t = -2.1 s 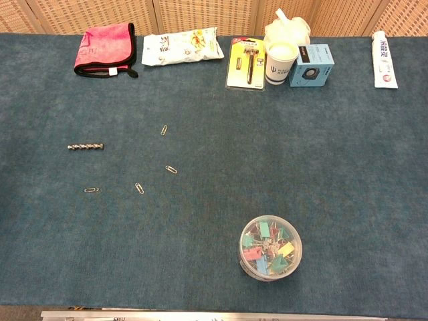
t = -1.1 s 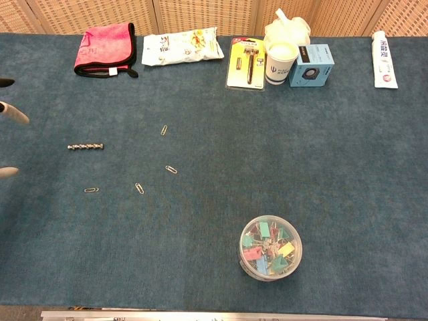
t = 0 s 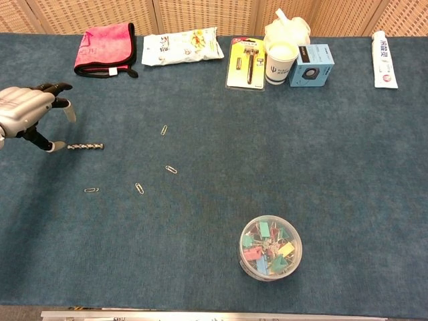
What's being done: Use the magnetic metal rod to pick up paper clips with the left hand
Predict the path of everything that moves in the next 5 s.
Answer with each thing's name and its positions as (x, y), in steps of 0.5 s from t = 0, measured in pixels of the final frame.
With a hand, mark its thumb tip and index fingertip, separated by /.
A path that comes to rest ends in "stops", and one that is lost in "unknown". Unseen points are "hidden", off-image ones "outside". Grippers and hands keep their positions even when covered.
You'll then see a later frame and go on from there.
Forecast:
beaded magnetic metal rod: (86, 146) (86, 146) (86, 146) (86, 146) (86, 146) (85, 146) (85, 146) (87, 146) (83, 150) (81, 154) (88, 164)
left robot hand: (65, 144)/(74, 121) (68, 151)/(74, 133) (76, 151)/(78, 137) (73, 152)/(74, 140) (72, 152)/(70, 143) (71, 152)/(70, 144) (71, 150)/(70, 145) (70, 148)/(69, 143) (70, 145)/(69, 140) (70, 147)/(69, 141) (76, 157)/(76, 151)

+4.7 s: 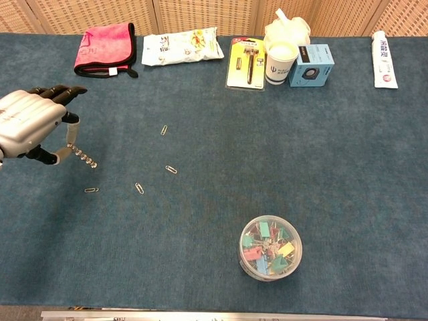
beaded magnetic metal rod: (82, 156) (91, 169) (93, 177) (92, 180) (89, 181) (88, 181) (100, 181) (116, 180) (124, 177) (128, 180) (111, 170)
silver paper clip: (92, 190) (92, 190) (92, 190) (92, 190) (90, 190) (92, 190) (103, 190) (118, 189) (125, 187) (128, 189) (114, 180)
silver paper clip: (139, 189) (139, 189) (139, 189) (139, 189) (139, 189) (139, 189) (139, 189) (139, 189) (139, 189) (140, 189) (123, 179)
left robot hand: (70, 149)/(70, 143) (80, 163)/(80, 156) (83, 170)/(83, 164) (83, 174)/(83, 168) (80, 175)/(80, 170) (78, 175)/(78, 169) (91, 175)/(91, 169) (109, 173)/(110, 168) (117, 171)/(118, 166) (121, 174)/(123, 168) (103, 163)/(103, 158)

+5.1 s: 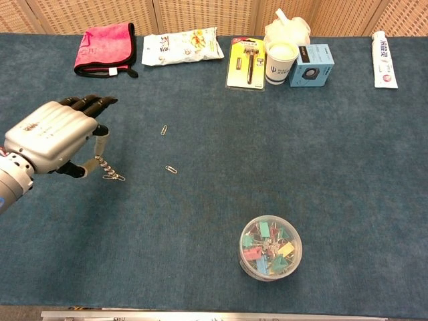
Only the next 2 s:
beaded magnetic metal rod: (106, 167) (78, 159) (57, 165) (76, 155) (76, 155)
silver paper clip: (110, 177) (82, 171) (62, 177) (62, 169) (62, 169)
silver paper clip: (119, 177) (91, 169) (71, 175) (70, 171) (70, 171)
left robot hand: (98, 160)/(98, 155) (70, 153)/(70, 147) (47, 158)/(45, 152) (23, 160)/(35, 127) (0, 151)/(7, 106)

